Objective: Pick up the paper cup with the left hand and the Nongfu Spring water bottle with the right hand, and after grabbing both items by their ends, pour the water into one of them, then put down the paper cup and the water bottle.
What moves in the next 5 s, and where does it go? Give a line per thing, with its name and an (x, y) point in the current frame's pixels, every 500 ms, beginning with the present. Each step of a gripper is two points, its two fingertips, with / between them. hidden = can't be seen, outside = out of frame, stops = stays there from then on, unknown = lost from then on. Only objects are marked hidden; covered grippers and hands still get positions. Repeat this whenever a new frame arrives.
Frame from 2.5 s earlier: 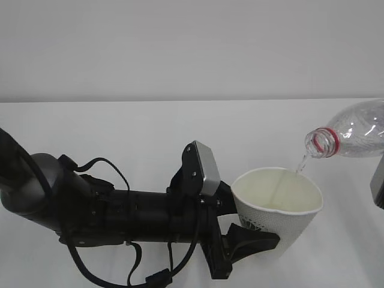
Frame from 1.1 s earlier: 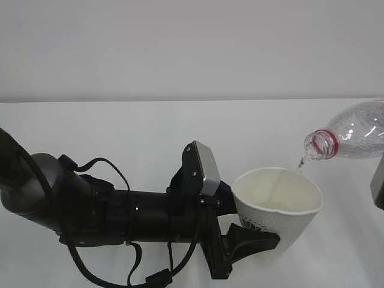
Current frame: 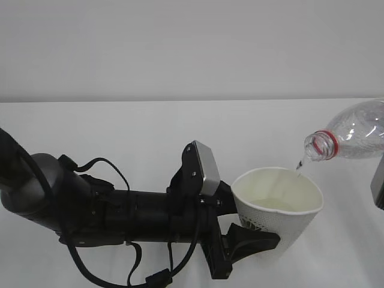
clear water bottle with red label: (355, 131) (355, 131) (355, 131) (356, 130) (356, 130) (356, 130) (356, 130) (356, 129) (356, 128) (361, 113) (373, 73)

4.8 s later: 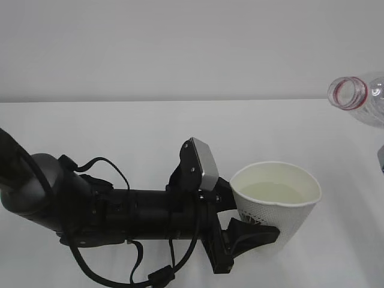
white paper cup: (275, 204) (275, 204) (273, 200) (272, 197) (270, 195) (269, 192) stops
clear water bottle with red label: (365, 98) (381, 50) (374, 104) (368, 144) (364, 149) (361, 152) (359, 152) (358, 155) (358, 157) (356, 158) (355, 159)
robot's left gripper: (259, 204)/(274, 231) (259, 204)/(274, 231) (258, 202)/(274, 229) (256, 198)/(273, 223) (254, 194)/(271, 218) stops
robot's right gripper: outside outside (379, 101)/outside (359, 127)/outside (346, 149)/(370, 148) (340, 149)/(363, 148) (335, 156)/(358, 155) (332, 166)/(354, 164) (332, 166)/(355, 164) (329, 166)/(357, 164) (326, 165)/(360, 164)

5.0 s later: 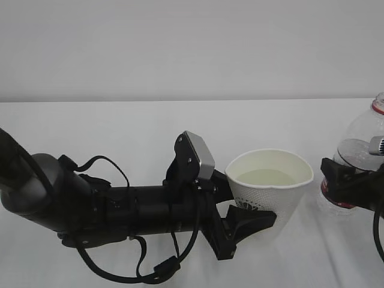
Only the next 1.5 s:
clear water bottle with red label: (355, 159) (353, 160) (359, 179) (360, 190)
robot's right gripper: (326, 166)/(360, 164) (322, 166)/(356, 164) (329, 185)/(364, 183) (330, 195)/(364, 193)

